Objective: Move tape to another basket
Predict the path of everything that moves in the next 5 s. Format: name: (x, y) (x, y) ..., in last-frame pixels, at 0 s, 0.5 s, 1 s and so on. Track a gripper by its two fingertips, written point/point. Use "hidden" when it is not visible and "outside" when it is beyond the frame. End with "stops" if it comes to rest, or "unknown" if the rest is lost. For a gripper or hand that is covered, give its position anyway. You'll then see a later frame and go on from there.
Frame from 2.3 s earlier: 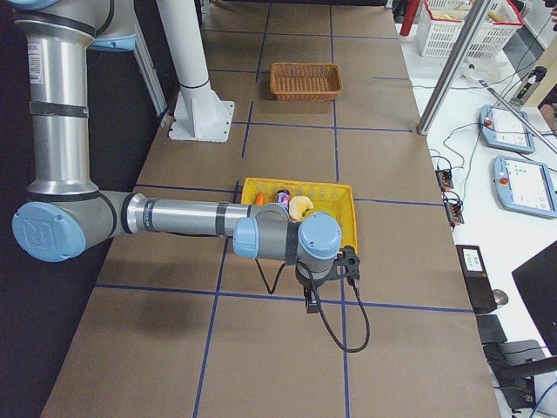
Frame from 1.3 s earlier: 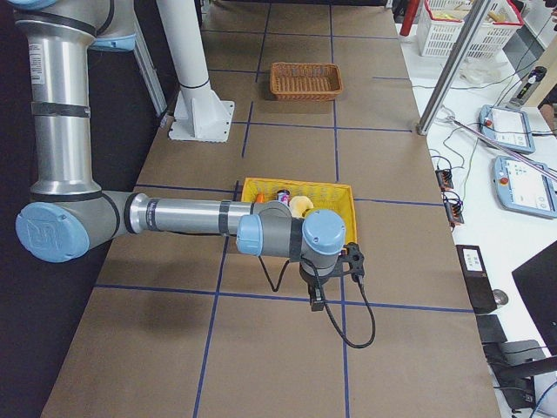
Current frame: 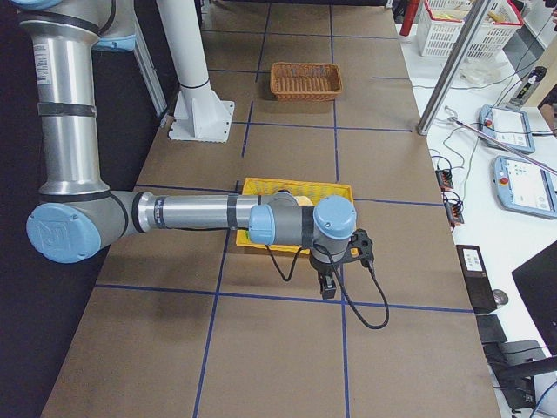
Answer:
yellow tape roll: hidden (327, 224) (327, 224) (327, 224) (327, 224) (327, 224) (327, 224) (328, 224) (328, 223) (335, 215) (341, 194)
robot's right gripper: (319, 259)/(325, 290) (331, 230)/(336, 259) (331, 212)/(333, 238) (329, 213)/(332, 237) (324, 215)/(327, 238) (322, 222)/(325, 244) (320, 226)/(323, 248) (319, 227)/(322, 247) (321, 234)/(322, 239) (329, 222)/(330, 227) (336, 198)/(337, 204)

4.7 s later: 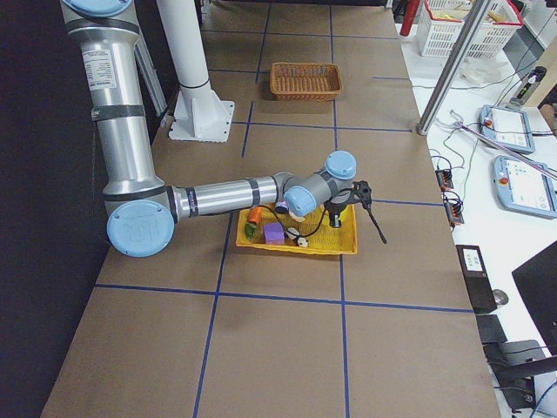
yellow tape roll: (338, 212) (342, 183) (335, 154) (326, 125) (316, 99) (301, 80) (286, 60) (280, 55) (279, 55) stops
robot's left gripper: outside outside outside/(321, 3) (317, 17)/(320, 20) (310, 30)/(316, 27) (303, 40)/(313, 29) (295, 44)/(308, 28) (283, 47)/(297, 31) (272, 54)/(286, 38) stops
robot's right gripper: (333, 213)/(334, 219) (337, 188)/(338, 193) (334, 159)/(333, 165) (326, 135)/(324, 141) (313, 111)/(311, 116) (294, 86)/(293, 91) (280, 68)/(279, 73) (278, 65)/(276, 70) (276, 62)/(274, 67) stops

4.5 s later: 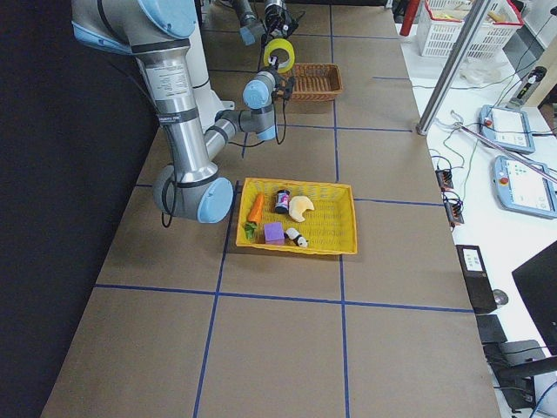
yellow tape roll: (278, 56) (275, 55) (271, 54) (267, 53) (269, 52) (272, 48) (275, 44) (285, 49) (295, 55) (306, 60) (306, 69)
robot's left gripper: (269, 54)/(283, 38) (269, 53)/(283, 38) (269, 53)/(283, 38) (269, 53)/(283, 37) (271, 52)/(281, 40) (275, 48)/(278, 44) (286, 40)/(289, 36) (302, 42)/(305, 39) (309, 50)/(311, 49) (309, 64)/(311, 64) (305, 79)/(306, 80)
robot's right gripper: (276, 65)/(275, 70) (271, 63)/(270, 68) (266, 61)/(265, 66) (264, 63)/(263, 68) (265, 61)/(263, 68) (268, 53)/(262, 74) (276, 53)/(271, 75) (300, 59)/(293, 83) (326, 80)/(319, 104) (342, 113)/(340, 136) (347, 152)/(353, 173)

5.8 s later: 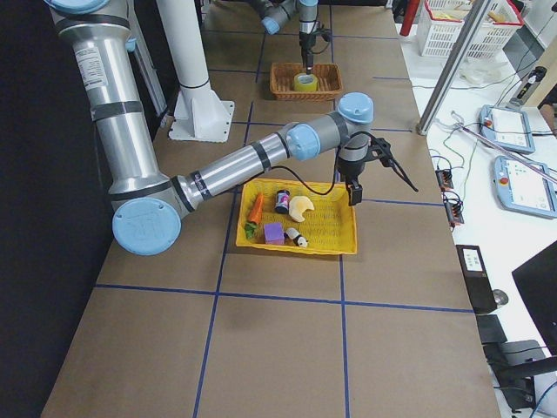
robot's left gripper: (305, 70)/(308, 76) (313, 40)/(315, 47) (318, 18)/(319, 25) (317, 3)/(316, 10) outside outside stops
robot's right gripper: (343, 183)/(351, 205) (321, 222)/(329, 248) (296, 253)/(301, 283) (295, 262)/(299, 294) (295, 265)/(298, 296) stops

